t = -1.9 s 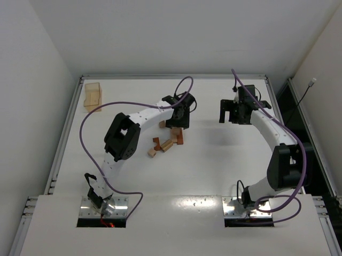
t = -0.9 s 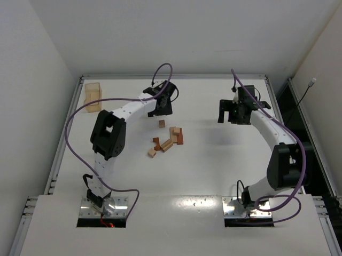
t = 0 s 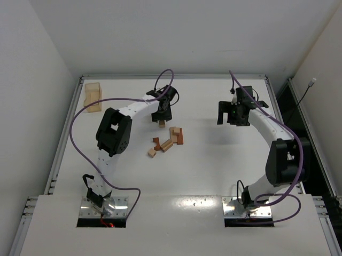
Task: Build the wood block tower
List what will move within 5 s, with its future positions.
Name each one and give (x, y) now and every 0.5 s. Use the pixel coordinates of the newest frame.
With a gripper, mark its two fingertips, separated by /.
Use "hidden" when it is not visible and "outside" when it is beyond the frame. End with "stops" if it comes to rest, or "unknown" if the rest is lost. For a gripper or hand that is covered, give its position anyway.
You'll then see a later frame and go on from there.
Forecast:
small wooden cube: (162, 124) (162, 124) (161, 125) hidden (177, 142) (178, 142) (179, 142) (180, 141) (179, 140) stops
robot's left gripper: (159, 122)/(166, 121) (160, 122)/(166, 121) (161, 124)/(164, 124) (166, 129)/(170, 129) (175, 140)/(179, 140) (179, 142)/(183, 142) (177, 144)/(182, 144) (178, 142)/(182, 142) (177, 140)/(181, 140) (175, 138)/(179, 138) (175, 138)/(180, 138)
robot's right gripper: (218, 123)/(235, 124) (218, 123)/(235, 124) (218, 124)/(235, 125) (220, 122)/(237, 123) (225, 122)/(243, 123) (226, 122)/(243, 124) (224, 123)/(242, 125) (223, 124)/(241, 126) stops

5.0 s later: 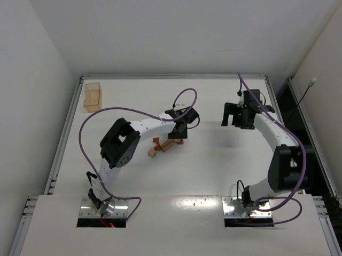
oblong tan wooden block: (167, 145) (167, 145) (167, 145) (167, 145) hidden hidden (168, 145) (168, 145) (168, 145) (168, 146) (159, 144)
robot's left gripper: (175, 138)/(180, 138) (173, 139)/(184, 139) (173, 127)/(187, 127) (160, 141)/(171, 146) (163, 147)/(172, 155) (164, 144)/(172, 151) (166, 138)/(173, 145) (167, 140)/(173, 146) (170, 142)/(172, 145) (169, 143)/(172, 147) (161, 147)/(163, 150)

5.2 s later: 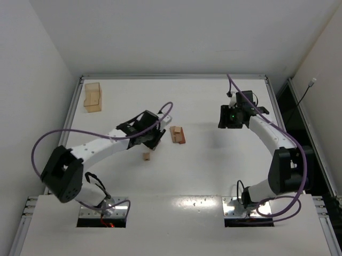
oblong tan wooden block: (156, 144) (145, 133) (143, 132) (141, 132) (141, 132) stops
robot's left gripper: (154, 141)/(157, 144) (144, 131)/(147, 132) (142, 130)/(146, 131) (140, 130)/(144, 130) (140, 130)/(143, 130) (139, 130)/(143, 131) stops
robot's right gripper: (219, 127)/(225, 127) (210, 140)/(210, 140) (200, 139)/(200, 139) (191, 139)/(193, 139) (186, 139)/(190, 139) (184, 141)/(188, 140) (189, 134)/(190, 133) (176, 151)/(176, 151) (177, 155)/(177, 155) (177, 156)/(177, 156) (176, 154)/(177, 153)

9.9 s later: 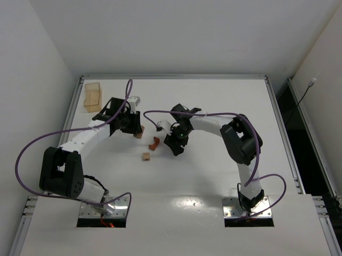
robot's right gripper: (175, 154)/(177, 147) (175, 154)/(177, 147) (176, 155)/(178, 147) (177, 155)/(179, 146) (177, 155)/(179, 146) (177, 154)/(179, 147) (177, 155)/(179, 147) (177, 155)/(179, 146) (177, 155)/(179, 146) (177, 155)/(179, 146) (178, 160)/(179, 158)

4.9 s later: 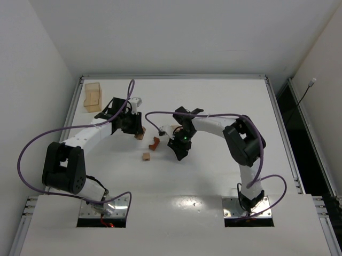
oblong tan wooden block: (140, 133) (144, 132) (163, 129) (175, 125) (177, 125) (176, 127) stops
robot's left gripper: (140, 132)/(143, 132) (144, 130)/(147, 131) (163, 124)/(166, 125) (176, 124)/(180, 125) (177, 125)/(181, 126) (176, 127)/(179, 128) (176, 128)/(179, 129) (176, 128)/(179, 129) (175, 127)/(179, 128) (175, 128)/(179, 128) (168, 133)/(182, 135)
robot's right gripper: (178, 159)/(179, 156) (190, 140)/(190, 140) (220, 123)/(220, 123) (224, 121)/(237, 118) (224, 123)/(236, 121) (220, 124)/(236, 122) (219, 124)/(235, 123) (219, 125)/(235, 123) stops

